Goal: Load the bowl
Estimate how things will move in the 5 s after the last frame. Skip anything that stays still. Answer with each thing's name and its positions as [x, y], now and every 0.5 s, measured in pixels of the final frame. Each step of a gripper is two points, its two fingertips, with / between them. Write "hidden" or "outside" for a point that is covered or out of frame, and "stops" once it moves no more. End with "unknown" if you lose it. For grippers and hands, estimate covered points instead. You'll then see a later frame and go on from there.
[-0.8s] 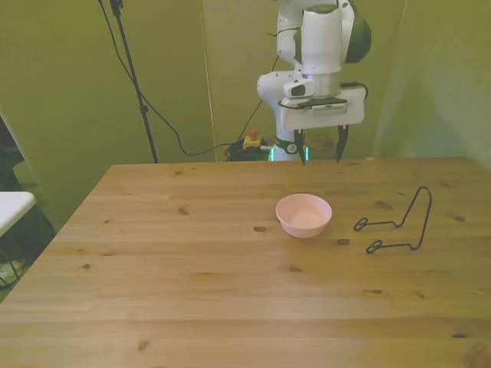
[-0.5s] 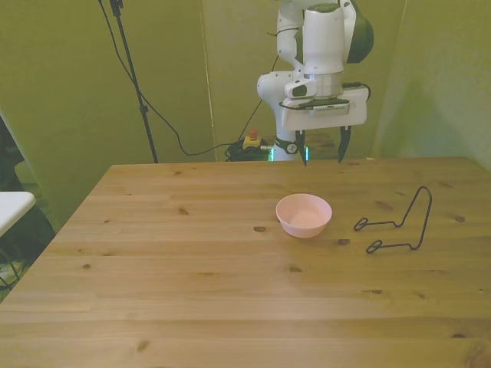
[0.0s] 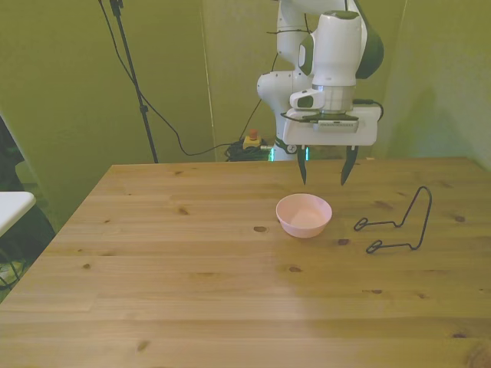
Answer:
pink bowl: [304, 215] [304, 215] [304, 215] [303, 215] [303, 215] [314, 204] [325, 194] [338, 184] [372, 180] [390, 187] [398, 195]
gripper: [306, 180]/[340, 180] [303, 206]/[337, 208] [299, 213]/[333, 215] [300, 214]/[334, 216] [309, 214]/[328, 215] [315, 216]/[320, 216] [323, 208]/[323, 208] [357, 170]/[357, 170] [397, 156]/[397, 156] [408, 167]/[408, 167] [413, 171]/[413, 171]

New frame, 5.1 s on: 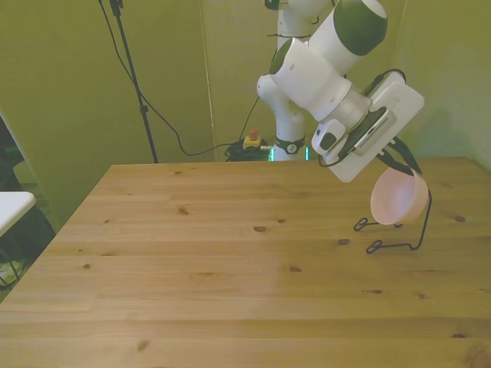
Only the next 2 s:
pink bowl: [400, 196] [401, 206] [397, 212] [397, 215] [397, 217]
gripper: [414, 174]/[414, 174] [414, 183]/[414, 183] [411, 189]/[411, 189] [409, 192]/[409, 192] [407, 191]/[412, 186]

